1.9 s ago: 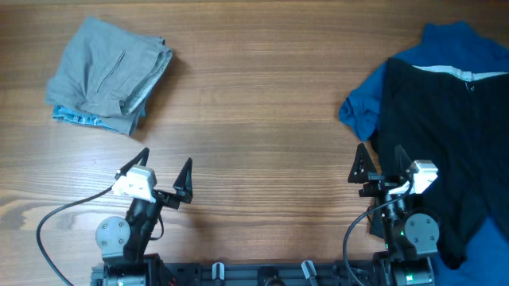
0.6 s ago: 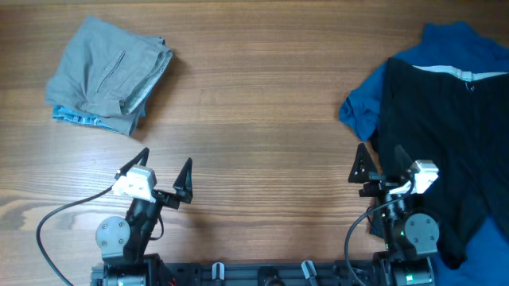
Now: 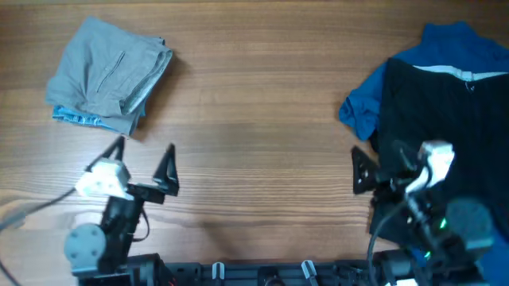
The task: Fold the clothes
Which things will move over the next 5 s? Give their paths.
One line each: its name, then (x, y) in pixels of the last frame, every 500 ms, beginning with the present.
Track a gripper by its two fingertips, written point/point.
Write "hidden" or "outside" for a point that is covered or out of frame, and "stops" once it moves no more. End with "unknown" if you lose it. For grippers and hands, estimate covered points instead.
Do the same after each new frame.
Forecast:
black shorts: (449, 156) (449, 156) (449, 156) (449, 156) (445, 152) (404, 148) (340, 146) (275, 144) (229, 132) (221, 126) (237, 120)
folded grey shorts: (109, 75) (109, 75) (109, 75) (109, 75) (109, 75) (109, 75) (109, 75) (109, 75) (105, 75) (96, 75) (94, 75)
folded blue denim garment: (103, 90) (103, 90) (103, 90) (103, 90) (103, 90) (103, 90) (103, 90) (103, 90) (100, 90) (92, 92) (91, 92)
robot's left gripper: (125, 139)/(171, 146) (112, 63)/(155, 52) (119, 57)/(161, 47) (120, 56)/(161, 46) (121, 56)/(162, 46) (73, 55)/(120, 43) (48, 59)/(105, 50) (207, 73)/(207, 73) (191, 75)/(191, 75) (167, 65)/(179, 58) (137, 78)/(169, 69)
robot's right gripper: (354, 149)/(393, 142) (351, 25)/(393, 30) (377, 65)/(398, 76) (379, 68)/(397, 78) (390, 76)/(390, 76) outside (192, 123)/(223, 94) (377, 58)/(386, 62) (351, 93)/(358, 96) (311, 131)/(328, 134) (331, 124)/(339, 126)

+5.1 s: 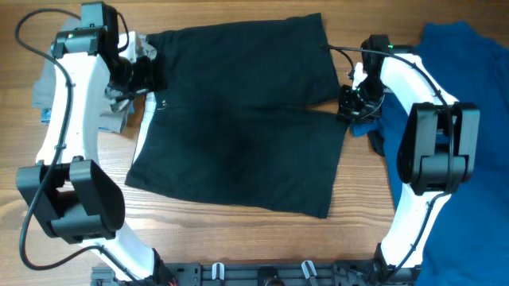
robot's left gripper: (133, 92)/(167, 83) (103, 140)/(135, 115) (109, 164)/(117, 153) (117, 190)/(130, 171) (114, 203)/(131, 175) (136, 205)/(150, 187) (128, 183)/(137, 171) (138, 177)/(141, 172) (142, 194)/(153, 177) (129, 194)/(141, 178) (129, 189)/(138, 175)
robot's right gripper: (337, 119)/(350, 122) (350, 96)/(371, 102) (329, 151)/(345, 159) (326, 136)/(344, 145) (330, 140)/(348, 148) (330, 138)/(351, 148) stops

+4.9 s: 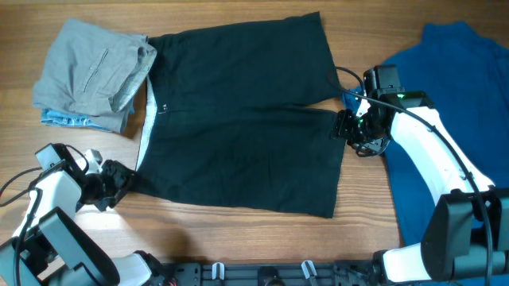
black shorts: (241, 118) (241, 121) (241, 123) (241, 124) (241, 122) (236, 103) (242, 95) (239, 93) (237, 93) (235, 94) (235, 97)
robot's left gripper: (128, 189)/(138, 175) (134, 188)/(139, 180) (126, 181)/(126, 181) (137, 176)/(137, 176) (137, 175)/(137, 175) (120, 161)/(120, 161) (127, 147)/(127, 147) (107, 138)/(137, 118) (152, 158)/(161, 152) (119, 150)/(128, 145) (157, 152)/(157, 152)
robot's right gripper: (331, 136)/(352, 146) (331, 134)/(352, 144) (328, 197)/(341, 206) (315, 218)/(327, 225) (314, 223)/(316, 224) (342, 131)/(344, 132) (344, 61)/(346, 61) (312, 58)/(344, 65) (315, 112)/(343, 119) (311, 113)/(339, 124) (337, 122)/(347, 126)

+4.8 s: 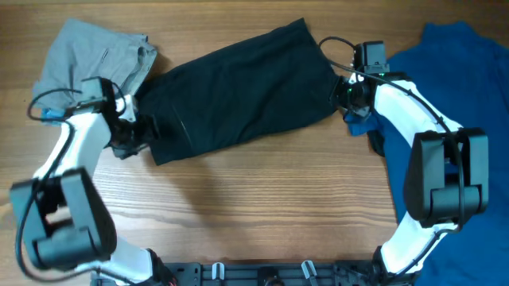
black shorts: (235, 94) (235, 103) (233, 113) (235, 116) (241, 110) (240, 110) (234, 108) (231, 107) (231, 107) (231, 107) (232, 99)
robot's left gripper: (140, 145)/(163, 134) (119, 154)/(147, 138) (149, 138)/(156, 134) (140, 80)/(140, 80) (253, 101)/(276, 101) (193, 84)/(193, 84) (209, 140)/(209, 140) (162, 77)/(171, 72) (166, 69)/(175, 62) (170, 144)/(194, 129) (172, 109)/(172, 109)
robot's right gripper: (332, 99)/(343, 104) (336, 99)/(352, 104) (304, 118)/(308, 119) (305, 114)/(309, 115) (309, 114)/(319, 117) (280, 112)/(280, 112) (277, 118)/(280, 118) (285, 98)/(299, 99) (283, 85)/(301, 85) (266, 92)/(279, 91) (262, 84)/(278, 80)

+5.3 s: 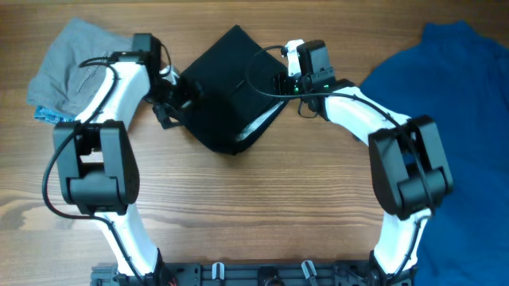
black shorts: (234, 91) (237, 92) (196, 73) (91, 19) (126, 10) (134, 20) (117, 39) (103, 56) (101, 66) (95, 69) (95, 69)
robot's left gripper: (184, 120)/(209, 100) (209, 115)/(227, 93) (202, 107)/(203, 107) outside outside outside (96, 27)/(97, 26) (47, 82)/(72, 58) (101, 93)/(101, 93) (59, 65)/(70, 56) (26, 128)/(97, 122)
robot's right gripper: (272, 80)/(287, 78) (278, 93)/(291, 92) (302, 60)/(316, 58) (287, 85)/(299, 86) (285, 96)/(297, 99) (286, 99)/(298, 102) (286, 104)/(299, 106) (289, 104)/(301, 106) (289, 106)/(302, 109) (317, 94)/(332, 93) (362, 181)/(405, 166)

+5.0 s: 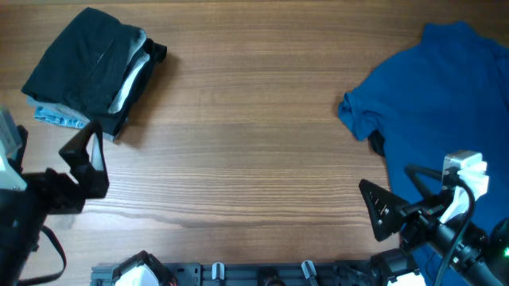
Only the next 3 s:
robot's left gripper: (26, 128)/(97, 122) (26, 131)/(98, 126) (26, 132)/(97, 126) (26, 132)/(97, 126) (53, 123)/(130, 139) (131, 141)/(183, 161) (155, 149)/(195, 161)
robot's right gripper: (362, 181)/(405, 166) (366, 173)/(424, 138) (314, 181)/(347, 151) stops

